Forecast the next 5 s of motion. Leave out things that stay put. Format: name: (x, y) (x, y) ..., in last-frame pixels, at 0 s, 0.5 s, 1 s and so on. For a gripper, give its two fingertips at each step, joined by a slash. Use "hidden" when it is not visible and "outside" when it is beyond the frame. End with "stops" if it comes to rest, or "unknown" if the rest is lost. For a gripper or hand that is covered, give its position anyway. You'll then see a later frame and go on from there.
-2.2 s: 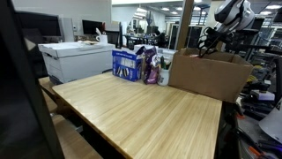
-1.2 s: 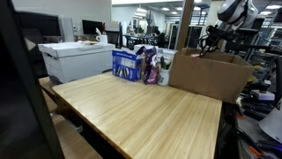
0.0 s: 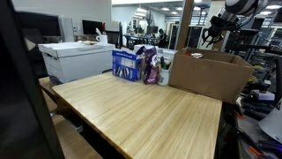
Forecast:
gripper: (205, 47)/(203, 46) (206, 49)/(199, 45) (207, 49)/(196, 45) (205, 48)/(194, 45) (203, 49)/(191, 47) (203, 51)/(191, 50) (203, 52)/(191, 51) (201, 54)/(190, 53) (201, 55)/(189, 56) (203, 57)/(190, 57) (208, 54)/(195, 56)

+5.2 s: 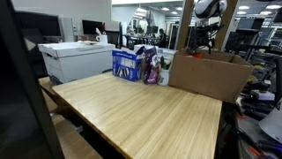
gripper: (209, 54)/(196, 56) (212, 54)/(199, 56) (207, 55)/(193, 56) (201, 59)/(189, 58) (198, 63)/(191, 62) (196, 63)/(195, 63) (196, 65)/(194, 64) (196, 67)/(193, 67) (195, 68)/(192, 68) (196, 71)/(193, 71) (198, 70)/(194, 70)

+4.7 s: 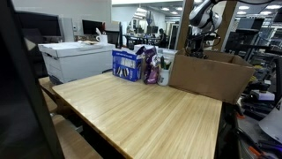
red chip bag: (194, 67) (196, 66) (197, 64) (199, 61) (200, 59) (202, 57) (203, 59) (205, 62) (207, 62) (210, 62) (212, 62)
brown cardboard box: (210, 75) (211, 75) (211, 75) (211, 75) (211, 75) (211, 75) (211, 75) (212, 75) (213, 75) (214, 76) (216, 77)
gripper: (197, 71)/(193, 71) (199, 69)/(195, 69) (200, 64)/(197, 64) (202, 60)/(198, 60) (204, 57)/(198, 57) (205, 55)/(200, 55) (206, 59)/(201, 59) (209, 64)/(202, 65) (213, 62)/(205, 64) (216, 60)/(207, 61) (219, 59)/(208, 61)

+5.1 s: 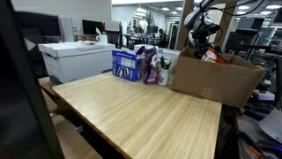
red chip bag: (213, 62) (217, 63) (218, 62) (219, 62) (220, 61) (221, 61) (216, 64) (212, 67) hidden hidden hidden
gripper: (219, 59)/(209, 62) (216, 61)/(212, 62) (212, 59)/(212, 59) (212, 58)/(212, 58) (214, 57)/(214, 57) (215, 52)/(215, 52) (215, 45)/(215, 46) (220, 39)/(219, 40) (220, 47)/(215, 49) (216, 54)/(203, 57) (214, 56)/(199, 59)

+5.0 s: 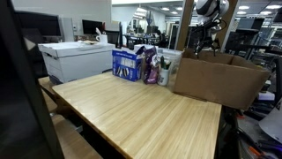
gripper: (214, 56)/(199, 59) (214, 57)/(200, 60) (214, 58)/(202, 62) (217, 62)/(204, 66) (221, 63)/(207, 68) (222, 65)/(208, 71) (221, 67)/(207, 73) (219, 67)/(205, 73) (217, 67)/(204, 73) (216, 67)/(203, 73) (214, 67)/(201, 73)

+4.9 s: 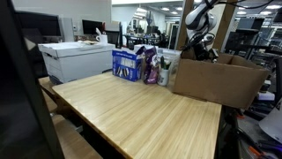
gripper: (215, 67)/(201, 73) (214, 67)/(200, 73) (214, 68)/(200, 73) (211, 70)/(203, 74) (211, 67)/(209, 68) (213, 60)/(212, 61) (216, 59)/(213, 60) (224, 59)/(215, 62) (222, 60)/(209, 63) (223, 60)/(211, 61) (225, 55)/(214, 57)

